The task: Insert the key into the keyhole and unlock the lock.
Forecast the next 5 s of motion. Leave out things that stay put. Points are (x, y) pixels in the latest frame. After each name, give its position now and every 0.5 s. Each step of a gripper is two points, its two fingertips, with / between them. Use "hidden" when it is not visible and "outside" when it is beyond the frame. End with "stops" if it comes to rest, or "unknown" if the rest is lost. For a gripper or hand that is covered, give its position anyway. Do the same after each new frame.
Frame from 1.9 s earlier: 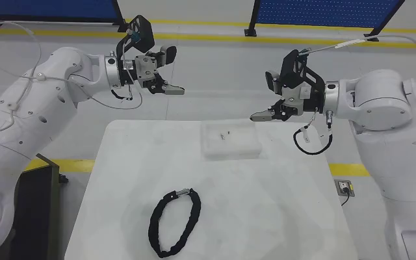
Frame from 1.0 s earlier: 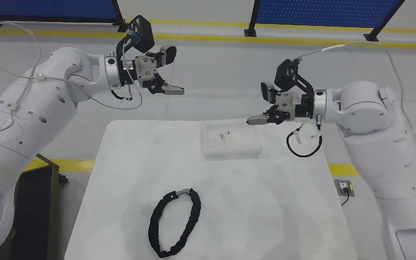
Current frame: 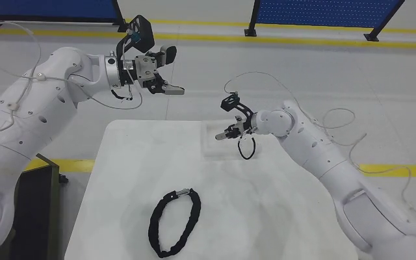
white foam block: (231, 140) (231, 140) (231, 140) (231, 140) (231, 140) (231, 140) (231, 140) (232, 137) (234, 136) (239, 138) (243, 139)
right gripper: (236, 117)/(216, 137) (234, 119)/(211, 133) (233, 120)/(208, 132) (233, 124)/(208, 135) (232, 130)/(210, 138) (226, 133)/(216, 138) (222, 135)/(218, 138) (223, 132)/(219, 135) (224, 130)/(221, 133) (227, 132)/(224, 135) (230, 133)/(226, 136)

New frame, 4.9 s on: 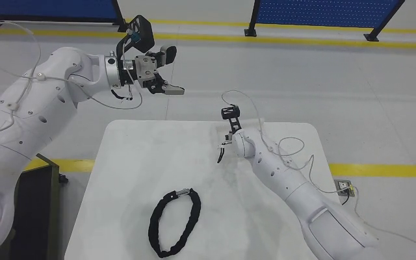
small metal key: hidden hidden hidden (238, 141) (254, 139) stops
left gripper: (174, 49)/(183, 91) (174, 49)/(183, 91) (174, 49)/(183, 91) (174, 49)/(183, 91) (174, 49)/(183, 91) (172, 73)/(181, 110) (172, 105)/(180, 138) (176, 131)/(181, 162) (178, 136)/(182, 168) (179, 141)/(181, 174) (177, 152)/(175, 188)
right gripper: (230, 134)/(227, 136) (228, 131)/(225, 134) (228, 133)/(225, 137) (242, 138)/(238, 142) (258, 136)/(255, 140) stops

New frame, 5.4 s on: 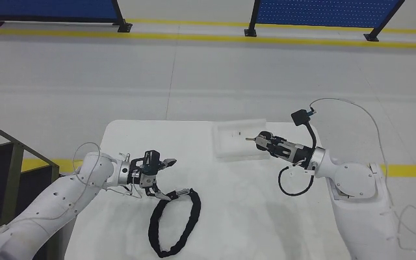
black chain lock: (175, 222) (175, 222) (175, 222) (176, 221) (177, 218) (181, 202) (195, 184) (198, 187) (205, 177) (210, 175) (216, 174)
small metal key: (254, 139) (254, 139) (254, 139) (254, 139) (254, 139) (248, 146) (233, 164) (233, 162) (229, 175) (229, 171) (229, 167)
left gripper: (176, 161)/(170, 200) (178, 166)/(179, 201) (179, 174)/(179, 208) (184, 181)/(184, 202) (185, 183)/(185, 188) (186, 172)/(187, 179) (198, 169)/(198, 177) (200, 169)/(200, 177) (205, 162)/(205, 170) (212, 161)/(212, 169) (218, 160)/(218, 168)
right gripper: (258, 136)/(255, 140) (258, 136)/(255, 140) (258, 136)/(255, 140) (258, 136)/(255, 140) (258, 136)/(255, 140) (252, 142)/(248, 146) (237, 159)/(234, 164) (239, 157)/(235, 163) (234, 168)/(231, 175) (233, 165)/(230, 171) (233, 161)/(229, 168)

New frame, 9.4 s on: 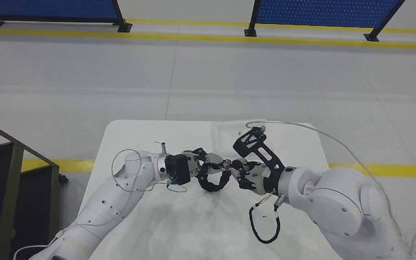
black chain lock: (214, 175) (215, 177) (216, 177) (216, 178) (215, 176) (217, 177) (217, 177) (217, 182) (217, 182) (218, 185) (219, 188)
small metal key: (231, 168) (230, 168) (228, 168) (229, 165) (232, 158) (237, 156) (238, 155) (240, 160) (237, 160) (239, 165) (242, 173)
left gripper: (222, 159)/(223, 169) (223, 160)/(223, 170) (224, 161)/(224, 171) (223, 160)/(224, 169) (220, 157)/(222, 165) (225, 157)/(227, 166) (225, 157)/(227, 167) (227, 161)/(229, 172) (228, 161)/(229, 172) (229, 166)/(231, 176) (232, 172)/(233, 182)
right gripper: (232, 164)/(229, 170) (231, 164)/(228, 170) (230, 164)/(226, 170) (232, 160)/(224, 175) (240, 149)/(220, 187) (255, 154)/(235, 200) (257, 145)/(238, 194) (246, 148)/(233, 197) (240, 149)/(230, 197) (242, 155)/(239, 191) (242, 167)/(244, 185)

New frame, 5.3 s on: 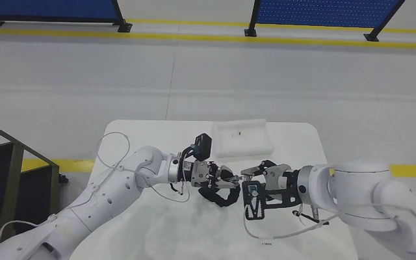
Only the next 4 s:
black chain lock: (220, 190) (220, 191) (220, 192) (221, 196) (220, 198) (217, 201) stops
small metal key: (244, 177) (243, 175) (241, 173) (237, 172) (226, 169) (228, 180) stops
left gripper: (233, 174)/(235, 185) (234, 175)/(236, 186) (232, 174)/(234, 185) (227, 172)/(229, 182) (215, 169)/(217, 178) (210, 159)/(212, 180) (196, 114)/(201, 147) (181, 77)/(189, 116) (168, 55)/(179, 95)
right gripper: (242, 172)/(244, 182) (239, 167)/(242, 178) (239, 163)/(237, 173) (245, 156)/(237, 172) (262, 143)/(243, 178) (263, 134)/(243, 176) (254, 106)/(238, 148) (254, 80)/(240, 121) (258, 61)/(244, 102)

